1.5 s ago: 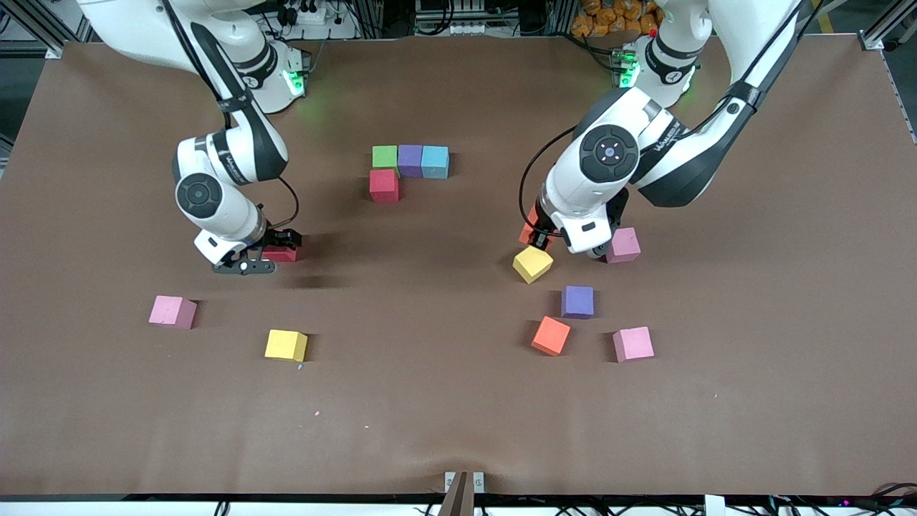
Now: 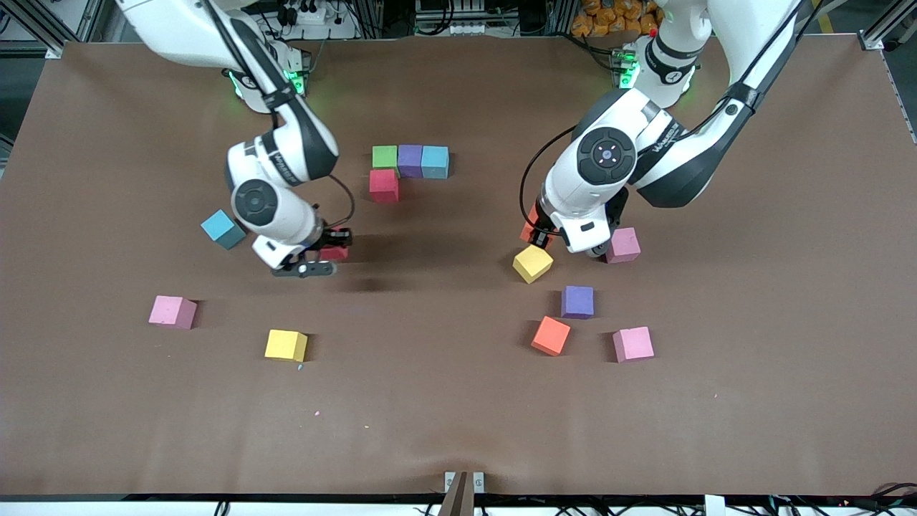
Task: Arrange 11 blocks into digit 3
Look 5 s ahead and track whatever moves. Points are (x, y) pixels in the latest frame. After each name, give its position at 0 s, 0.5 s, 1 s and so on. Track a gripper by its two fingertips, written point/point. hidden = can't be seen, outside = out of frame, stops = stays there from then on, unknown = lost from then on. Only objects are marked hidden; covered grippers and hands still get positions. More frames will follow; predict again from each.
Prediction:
red block: (332, 248) (353, 240) (373, 233) (384, 227) (385, 222) stops
robot's right gripper: (318, 246)/(341, 245) (357, 232)/(380, 231) (372, 224)/(394, 223) (372, 225)/(393, 224) (377, 219)/(398, 218) stops

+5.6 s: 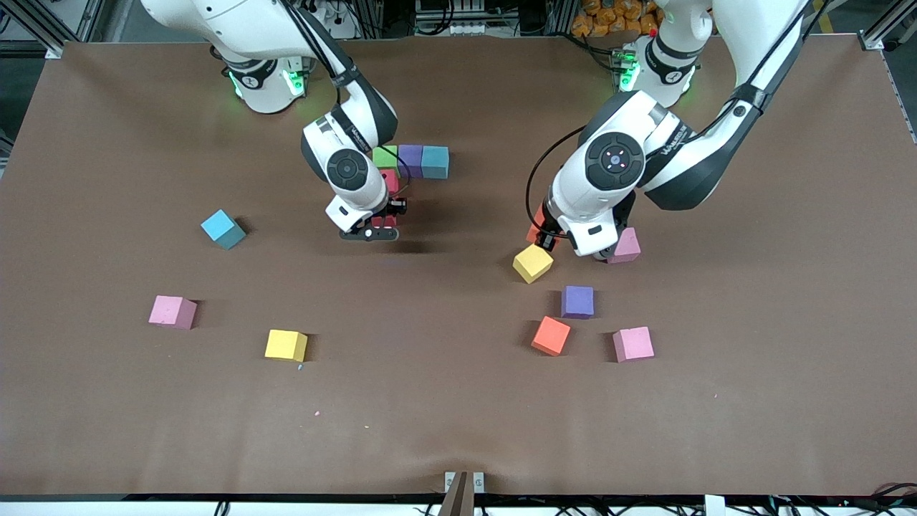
orange block: (543, 229) (543, 229) (536, 225) (480, 210) (448, 208) (433, 206) (427, 212) (423, 215) (419, 216) stops
robot's left gripper: (542, 237)/(551, 214) (542, 238)/(552, 214) (536, 234)/(545, 210) (475, 219)/(481, 196) (445, 214)/(449, 193) (431, 210)/(434, 190) (425, 218)/(427, 198) (419, 222)/(420, 202) (412, 226)/(412, 206) stops
robot's right gripper: (372, 213)/(393, 213) (362, 211)/(397, 211) (352, 212)/(390, 214) (319, 248)/(359, 250) (299, 298)/(340, 298) (268, 330)/(309, 329) (261, 339)/(302, 336) (259, 355)/(299, 349) (259, 359)/(298, 354) (273, 354)/(298, 351) (277, 343)/(300, 340)

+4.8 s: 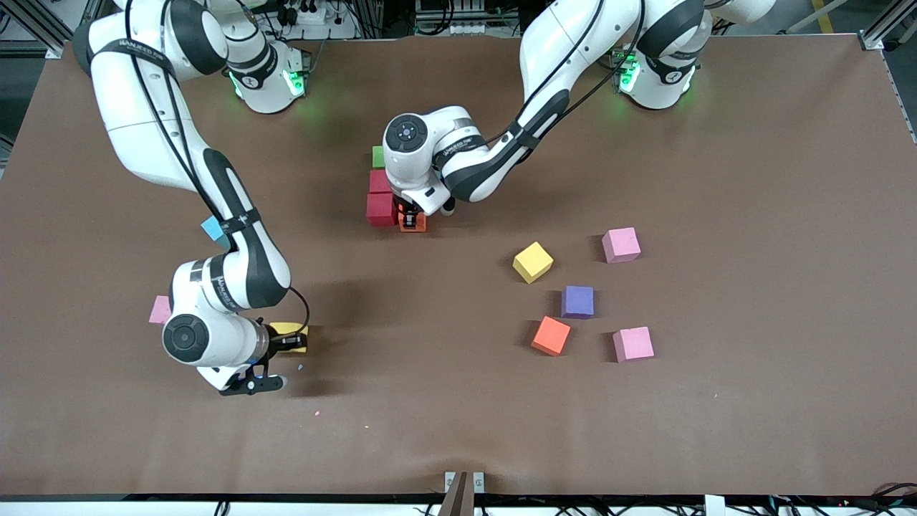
yellow block: (288, 337) (291, 323) (292, 307) (281, 305) (260, 308) (273, 304) (287, 299) (310, 292) (335, 280) (360, 266) (378, 252)
robot's left gripper: (410, 223)/(411, 203) (407, 223)/(408, 203) (407, 220)/(407, 200) (407, 218)/(407, 198) (405, 218)/(405, 197) (404, 219)/(404, 194) (401, 219)/(402, 184) (417, 216)/(425, 180) (486, 244)/(501, 208) (527, 264)/(549, 231) (526, 268)/(553, 241)
robot's right gripper: (276, 347)/(298, 345) (278, 333)/(302, 330) (282, 318)/(306, 313) (272, 318)/(297, 314) (246, 317)/(270, 315) (260, 314)/(284, 311) (276, 310)/(299, 306) (301, 302)/(324, 296) (329, 290)/(351, 283) (349, 274)/(371, 268) (366, 260)/(387, 256)

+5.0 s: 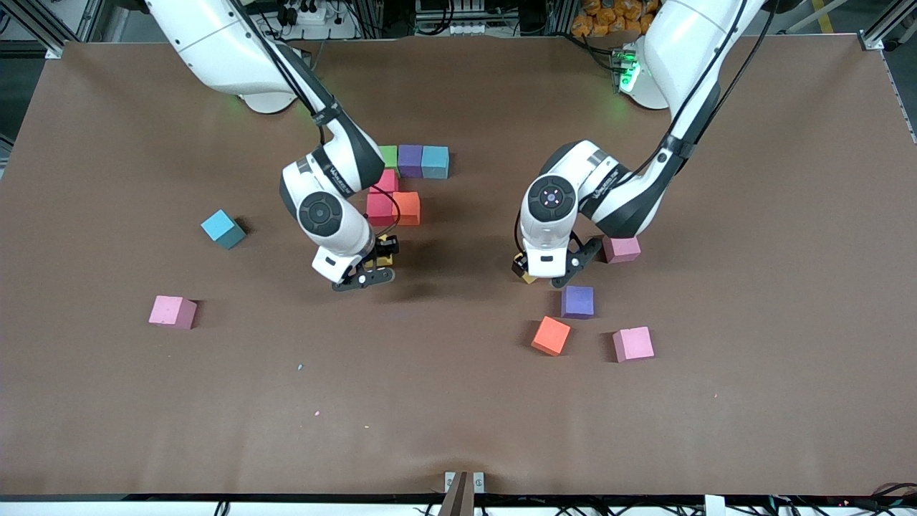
yellow block: (533, 262) (533, 262) (533, 262) (533, 262) (502, 245) (476, 231) (454, 219) (446, 219) (439, 215) (435, 211) (433, 210)
robot's left gripper: (526, 268)/(553, 241) (527, 273)/(555, 248) (523, 277)/(550, 252) (526, 274)/(544, 258) (500, 255)/(513, 237) (470, 234)/(478, 213) (455, 229)/(459, 208) (446, 228)/(448, 207) (442, 225)/(442, 204) (440, 221)/(438, 200) (436, 217)/(434, 197)
robot's right gripper: (366, 260)/(387, 256) (368, 253)/(389, 249) (370, 245)/(391, 241) (375, 243)/(396, 239) (373, 244)/(394, 240) (372, 245)/(393, 241) (371, 245)/(392, 241) (371, 245)/(392, 240) (358, 244)/(395, 237) (298, 269)/(336, 270) (237, 281)/(275, 287)

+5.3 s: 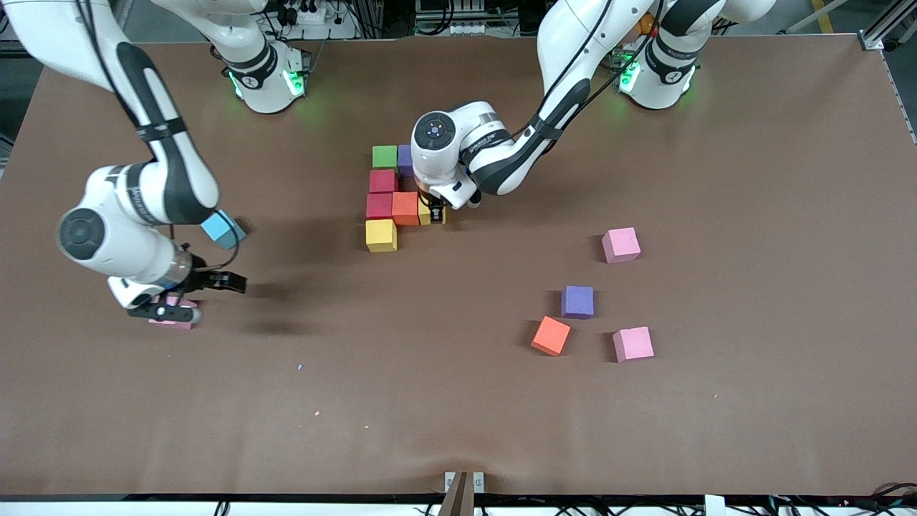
pink block: (173, 311) (173, 311) (173, 311) (173, 311) (173, 311) (173, 311) (175, 311) (248, 315) (323, 299) (368, 280) (381, 272)
robot's left gripper: (436, 217)/(434, 197) (434, 219)/(433, 198) (433, 224)/(431, 190) (437, 224)/(438, 190) (493, 280)/(501, 243) (581, 330)/(590, 289) (588, 338)/(605, 301) (580, 346)/(607, 315) (561, 344)/(600, 329) (544, 342)/(586, 344) (533, 337)/(573, 350)
robot's right gripper: (204, 286)/(242, 289) (175, 288)/(214, 288) (139, 307)/(178, 306) (144, 312)/(182, 310) (144, 317)/(183, 315) (151, 315)/(186, 316) (164, 315)/(187, 315) (231, 325)/(255, 324) (323, 298)/(347, 297) (356, 281)/(380, 280) (372, 272)/(395, 270)

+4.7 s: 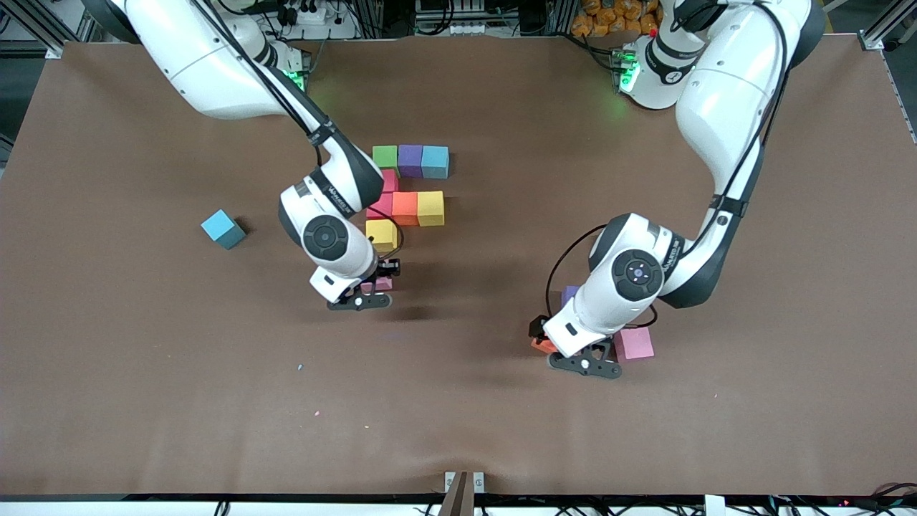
orange block: (550, 335) (550, 335) (550, 335) (550, 335) (550, 335) (550, 335) (546, 333) (521, 316) (478, 293) (444, 273) (432, 265)
robot's left gripper: (539, 342)/(581, 349) (533, 336)/(573, 351) (534, 333)/(572, 348) (533, 330)/(570, 346) (534, 327)/(570, 342) (538, 328)/(567, 340) (539, 330)/(561, 339) (511, 317)/(532, 330) (466, 284)/(482, 301) (444, 260)/(456, 279) (434, 251)/(441, 272)
robot's right gripper: (364, 277)/(388, 275) (372, 270)/(395, 268) (370, 266)/(393, 264) (367, 266)/(393, 264) (356, 267)/(394, 265) (309, 276)/(351, 276) (233, 273)/(280, 271) (130, 271)/(182, 267) (92, 222)/(150, 219) (55, 184)/(120, 178) (52, 184)/(116, 177)

